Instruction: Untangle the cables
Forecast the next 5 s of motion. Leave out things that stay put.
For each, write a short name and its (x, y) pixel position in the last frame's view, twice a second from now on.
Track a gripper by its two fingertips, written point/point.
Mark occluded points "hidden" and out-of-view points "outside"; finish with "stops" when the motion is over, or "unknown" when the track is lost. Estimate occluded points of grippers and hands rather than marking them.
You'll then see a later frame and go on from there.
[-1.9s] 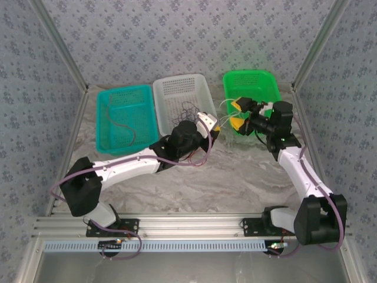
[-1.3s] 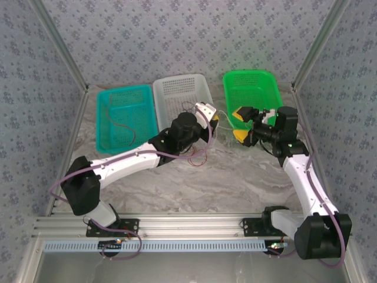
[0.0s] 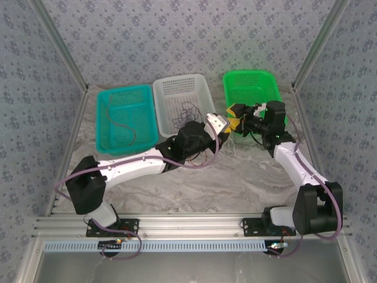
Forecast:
white cable: (231, 137) (245, 113) (250, 114) (250, 117) stops
robot's left gripper: (229, 129)/(229, 129) (221, 127)/(233, 140) (197, 125)/(216, 137) (182, 136)/(202, 143) (170, 136)/(191, 139) (151, 139)/(172, 137) stops
robot's right gripper: (227, 109)/(227, 119) (240, 76)/(240, 77) (243, 81)/(243, 81) (240, 98)/(251, 101) (239, 89)/(258, 90) (206, 152)/(218, 149) (203, 163)/(215, 163) (212, 165)/(214, 165) (207, 160)/(218, 161) (204, 161)/(210, 163) (213, 162)/(213, 163)

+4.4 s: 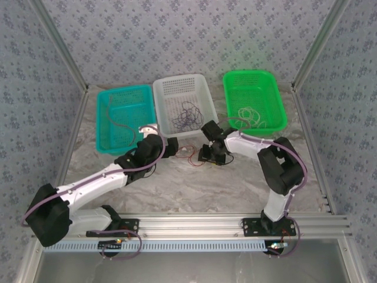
red cable: (191, 155) (195, 162) (202, 153) (210, 144) (206, 146) (203, 149) (189, 126) (144, 120) (136, 117) (131, 113) (131, 122)
robot's left gripper: (152, 142)/(173, 139) (151, 142)/(171, 139) (171, 144)/(189, 147) (183, 141)/(199, 146) (197, 133)/(210, 137) (201, 126)/(201, 127) (181, 118)/(181, 118) (137, 97)/(138, 97) (118, 93)/(118, 93) (107, 89)/(107, 89) (105, 100)/(105, 100)
robot's right gripper: (202, 160)/(212, 163) (211, 163)/(212, 163) (216, 149)/(217, 149) (220, 141)/(221, 141) (218, 138)/(219, 138) (217, 142)/(218, 142) (206, 138)/(220, 138) (216, 137)/(231, 136) (216, 138)/(231, 138) (216, 139)/(231, 139) (217, 141)/(233, 141)

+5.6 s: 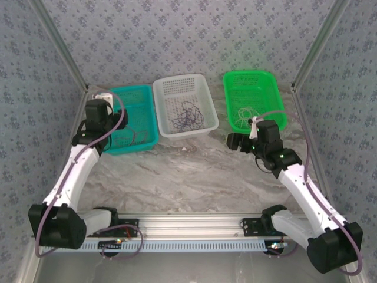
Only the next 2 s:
robot's left gripper: (107, 113)/(122, 112) (101, 128)/(123, 125) (101, 141)/(123, 139) (109, 131)/(130, 130) (108, 129)/(129, 129)
robot's right gripper: (230, 138)/(248, 139) (247, 137)/(269, 138) (251, 139)/(271, 139) (251, 135)/(271, 135) (250, 135)/(270, 135)

